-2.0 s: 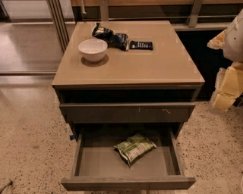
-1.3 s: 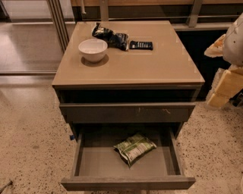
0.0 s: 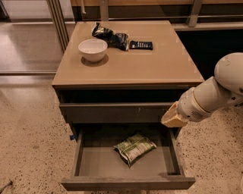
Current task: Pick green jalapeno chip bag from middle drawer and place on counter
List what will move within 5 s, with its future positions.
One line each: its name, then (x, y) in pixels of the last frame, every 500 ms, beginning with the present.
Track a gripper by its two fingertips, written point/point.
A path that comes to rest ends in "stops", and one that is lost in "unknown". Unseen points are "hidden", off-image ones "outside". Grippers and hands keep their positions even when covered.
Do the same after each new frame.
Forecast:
robot gripper with yellow fingers: (162, 119)/(162, 122) (159, 131)/(159, 134) (148, 145)/(148, 149) (142, 151)/(143, 154) (143, 154)/(144, 157) (143, 153)/(144, 156) (143, 150)/(144, 154) (145, 138)/(143, 162) (144, 131)/(141, 166) (141, 132)/(138, 161) (139, 135)/(138, 159)

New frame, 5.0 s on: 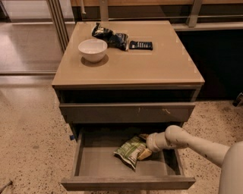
green jalapeno chip bag: (134, 151) (133, 151) (131, 152) (131, 150) (126, 144) (120, 135) (120, 132) (121, 113) (122, 81) (124, 72) (127, 69)
robot gripper with yellow fingers: (139, 135)/(138, 159) (138, 139)/(137, 155) (134, 142)/(135, 156) (135, 140)/(136, 154) (131, 134)/(133, 148) (126, 123)/(127, 139) (127, 120)/(128, 136) (131, 102)/(129, 118) (135, 69)/(132, 87) (137, 60)/(134, 78) (139, 56)/(136, 75)

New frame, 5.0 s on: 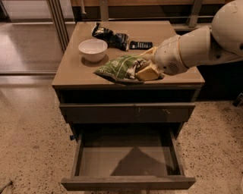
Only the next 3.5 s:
green jalapeno chip bag: (127, 69) (133, 62) (136, 58) (138, 60) stops
robot gripper with yellow fingers: (139, 56)/(136, 75) (143, 50)/(140, 68) (147, 47)/(143, 64) (149, 50)/(145, 65) (149, 51)/(145, 66) stops

